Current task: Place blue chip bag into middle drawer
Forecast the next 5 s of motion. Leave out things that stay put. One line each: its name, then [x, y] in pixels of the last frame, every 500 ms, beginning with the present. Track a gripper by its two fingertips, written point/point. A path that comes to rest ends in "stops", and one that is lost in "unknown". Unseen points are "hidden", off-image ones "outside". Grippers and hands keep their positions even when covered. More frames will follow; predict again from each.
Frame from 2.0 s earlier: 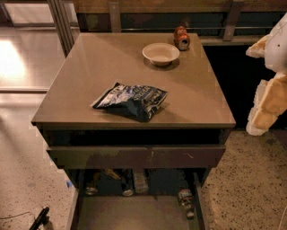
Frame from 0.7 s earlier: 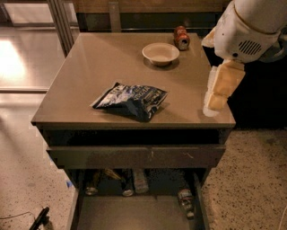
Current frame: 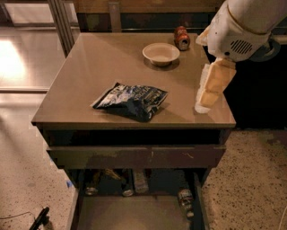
robot gripper: [201, 111]/[197, 42] [178, 99]/[176, 38] [169, 95]/[167, 38] [162, 107]/[158, 54] [158, 112]/[152, 61] [147, 110]/[143, 62] [136, 107]/[135, 63] [135, 110]/[134, 66] [135, 120]/[133, 77] [134, 127]/[132, 85] [133, 125]/[130, 87]

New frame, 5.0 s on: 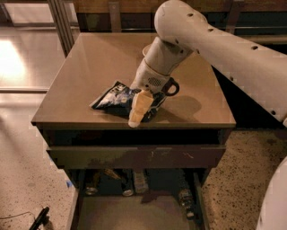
blue chip bag: [130, 101] [129, 102] [128, 102] [128, 102] [128, 102] [143, 97] [166, 98] [187, 103] [189, 102] [194, 120] [200, 138]
robot gripper: [133, 125]/[130, 87] [131, 117]/[131, 98] [130, 115]/[131, 103] [130, 114]/[131, 103] [130, 114]/[131, 103] [144, 108]/[143, 97] [166, 110]/[165, 97] [186, 116]/[184, 103] [187, 115]/[185, 102] [195, 134]/[192, 120] [202, 153]/[198, 137]

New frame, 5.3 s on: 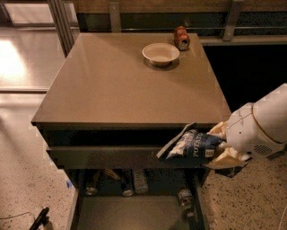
blue chip bag: [203, 150] [203, 173] [203, 189] [180, 189] [172, 195] [167, 207] [160, 220] [157, 221] [154, 221] [152, 219] [154, 223]
robot gripper: [207, 165]/[203, 149] [207, 189]/[202, 172] [207, 205]/[202, 188] [184, 204]/[180, 188] [176, 208]/[172, 193] [170, 219]/[168, 205] [162, 228]/[160, 219] [159, 228]/[157, 219] [155, 228]/[154, 219] [151, 228]/[150, 217] [155, 228]/[153, 220]

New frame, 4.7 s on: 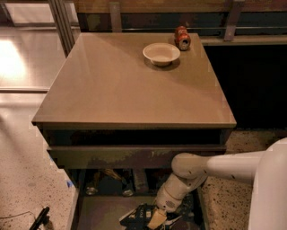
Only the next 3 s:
blue chip bag: [151, 219] [154, 223] [156, 224] [157, 226] [157, 226] [158, 227] [159, 228]
robot gripper: [150, 227]/[149, 216] [155, 228]/[153, 220] [156, 228]/[155, 221] [157, 228]/[156, 223] [157, 228]/[156, 223] [159, 228]/[157, 219] [162, 228]/[159, 209]

